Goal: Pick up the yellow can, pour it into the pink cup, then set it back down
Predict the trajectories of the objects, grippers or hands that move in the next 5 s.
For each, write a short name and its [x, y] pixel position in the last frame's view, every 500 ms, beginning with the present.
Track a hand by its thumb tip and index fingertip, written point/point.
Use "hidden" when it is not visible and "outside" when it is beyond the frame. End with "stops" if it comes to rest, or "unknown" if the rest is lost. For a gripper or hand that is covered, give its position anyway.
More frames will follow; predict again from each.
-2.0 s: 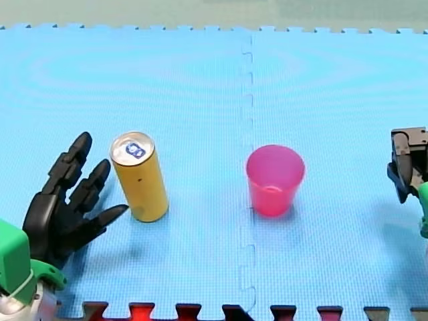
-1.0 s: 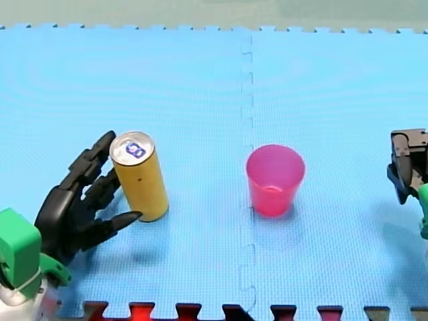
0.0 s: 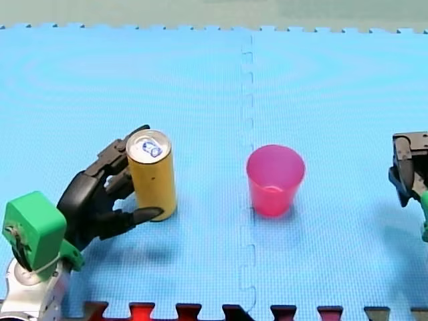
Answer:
yellow can: [152, 177] [154, 175] [151, 172] [148, 171] [149, 150] [161, 124] [173, 108] [192, 95] [206, 90] [208, 87] [198, 78]
left robot hand: [162, 211]/[148, 126] [163, 183]/[153, 120] [159, 165]/[148, 118] [157, 164]/[147, 117] [162, 147]/[148, 95] [183, 133]/[166, 72] [205, 126]/[190, 60] [229, 121]/[226, 52] [244, 123]/[254, 53] [244, 124]/[261, 57] [237, 119]/[261, 56]
right robot hand: [418, 198]/[409, 190] [420, 198]/[411, 190] [420, 197]/[410, 189] [419, 195]/[410, 187] [413, 196]/[404, 188] [405, 197]/[396, 191] [398, 199]/[388, 192] [390, 200]/[381, 193] [387, 199]/[377, 192] stops

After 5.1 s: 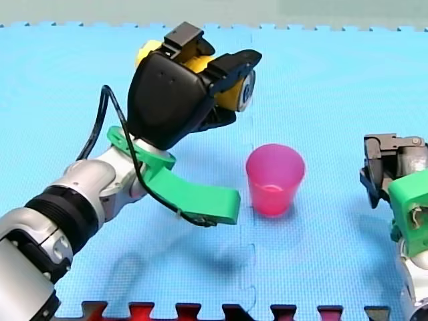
yellow can: [196, 76] [194, 75] [201, 78] [209, 84] [203, 85] [198, 84] [191, 80] [176, 84] [170, 106] [154, 133] [138, 159]
left robot hand: [235, 117]/[261, 56] [234, 117]/[261, 55] [240, 120]/[266, 59] [246, 126]/[272, 71] [240, 129]/[269, 74] [235, 127]/[262, 71] [229, 122]/[252, 68] [214, 112]/[216, 49] [200, 123]/[179, 58] [175, 140]/[155, 80] [151, 157]/[131, 103]
right robot hand: [387, 197]/[377, 190] [387, 197]/[377, 190] [387, 198]/[378, 191] [389, 199]/[379, 192] [389, 199]/[380, 192] [389, 199]/[380, 191] [391, 198]/[382, 191] [392, 199]/[383, 191] [391, 200]/[383, 193] [394, 201]/[386, 193] [397, 202]/[388, 194]

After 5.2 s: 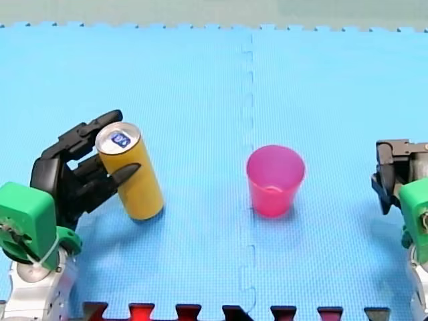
yellow can: [130, 172] [139, 182] [147, 183] [148, 180] [144, 178] stops
left robot hand: [139, 165]/[120, 114] [151, 182]/[133, 126] [165, 186]/[143, 128] [163, 183]/[143, 125] [163, 189]/[132, 121] [163, 196]/[124, 118] [161, 197]/[123, 117] [157, 196]/[121, 118] [153, 196]/[119, 118] [151, 195]/[118, 118] [142, 201]/[112, 123]
right robot hand: [399, 203]/[390, 195] [400, 203]/[391, 195] [404, 203]/[395, 195] [406, 202]/[398, 194] [407, 201]/[399, 194] [408, 201]/[399, 194] [408, 200]/[399, 193] [402, 197]/[393, 190] [395, 193]/[386, 185] [392, 189]/[383, 181] [387, 186]/[377, 178]

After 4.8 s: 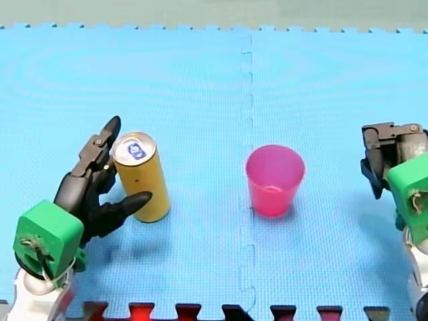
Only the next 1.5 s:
left robot hand: [150, 195]/[118, 118] [137, 206]/[107, 128] [130, 212]/[102, 133] [130, 213]/[103, 135]

